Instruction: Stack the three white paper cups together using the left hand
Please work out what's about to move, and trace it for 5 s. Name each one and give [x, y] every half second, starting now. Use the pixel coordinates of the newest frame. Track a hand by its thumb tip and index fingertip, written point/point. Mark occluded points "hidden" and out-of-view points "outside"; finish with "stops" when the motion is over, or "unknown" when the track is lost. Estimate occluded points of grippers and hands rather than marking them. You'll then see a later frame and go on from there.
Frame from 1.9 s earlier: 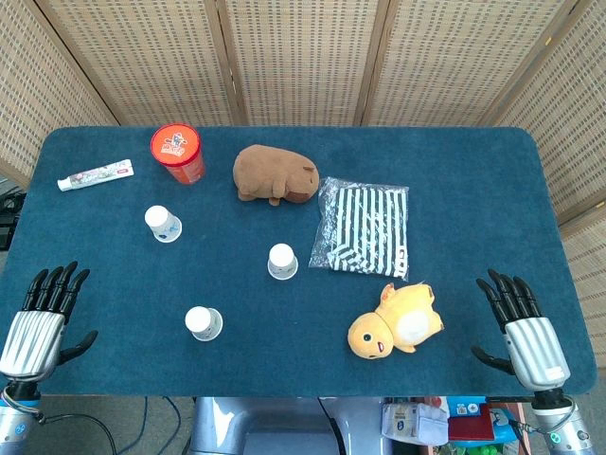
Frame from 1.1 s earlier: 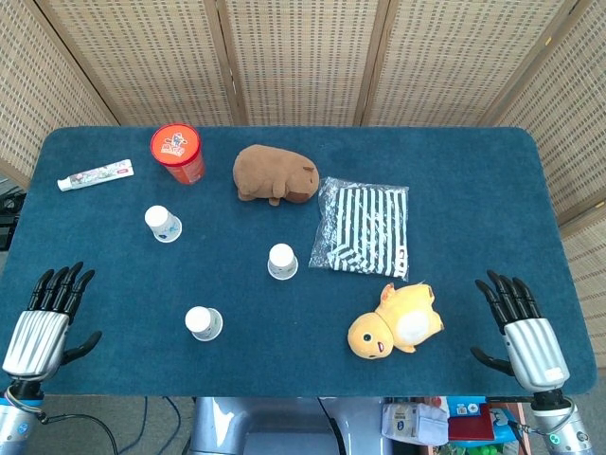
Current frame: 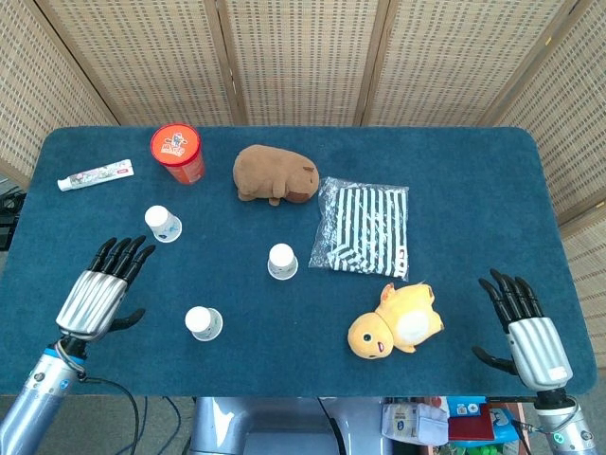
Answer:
white paper cup: [282, 262] [282, 262] [282, 262] [282, 262] [282, 262] [282, 262] [280, 263] [272, 269] [225, 294] [189, 311] [193, 318]
left robot hand: [144, 310]/[154, 246] [195, 282]/[219, 223] [251, 281]/[278, 227] [284, 271]/[308, 226] [276, 266]/[295, 228] [276, 266]/[295, 234] [271, 267]/[291, 236] [259, 278]/[282, 241] [208, 307]/[234, 268] [172, 324]/[197, 286] [177, 329]/[201, 293]
right robot hand: [472, 348]/[479, 280] [480, 344]/[491, 275] [487, 341]/[501, 271] [492, 337]/[512, 266] [495, 335]/[517, 264] [496, 335]/[519, 264] [495, 335]/[518, 264] [497, 335]/[520, 264] [497, 335]/[519, 264] [495, 336]/[517, 265] [494, 336]/[515, 266]

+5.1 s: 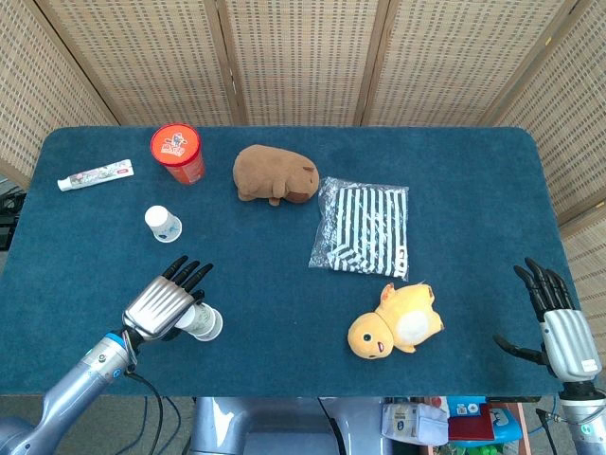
white paper cup with blue print: [163, 224] [163, 224] [163, 224] [163, 224] [163, 224] [163, 224] [163, 224] [164, 231] [172, 239] [198, 266] [191, 304]
left robot hand: [180, 330]/[204, 294] [174, 332]/[212, 278] [158, 294]/[184, 235] [135, 252]/[148, 193] [140, 238]/[146, 190] [151, 240]/[156, 194] [150, 240]/[157, 196] [154, 242]/[159, 204] [160, 251]/[169, 211] [180, 279]/[198, 235] [173, 316]/[196, 275]
right robot hand: [493, 337]/[514, 266] [495, 336]/[517, 265] [492, 337]/[512, 267] [489, 338]/[505, 268] [491, 335]/[507, 267] [492, 334]/[509, 264] [492, 333]/[508, 264] [492, 332]/[509, 264] [491, 334]/[507, 265] [487, 336]/[501, 268] [487, 336]/[502, 268]

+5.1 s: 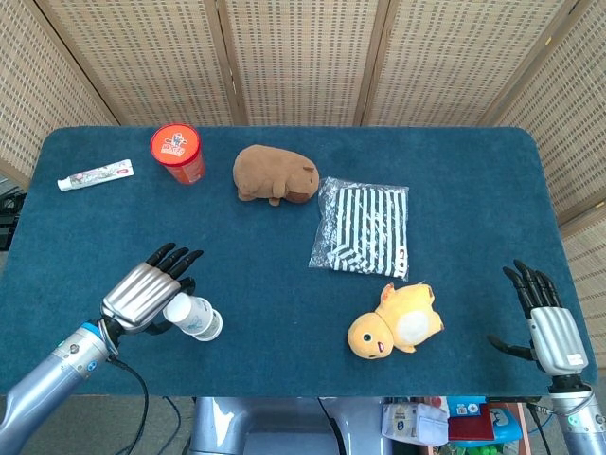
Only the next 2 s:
white paper cup with blue print: [188, 313] [187, 315] [196, 321] [201, 322] [201, 322]
left robot hand: [170, 324]/[194, 283] [169, 326]/[193, 285] [174, 328]/[204, 283] [174, 320]/[206, 262] [175, 311]/[198, 249]

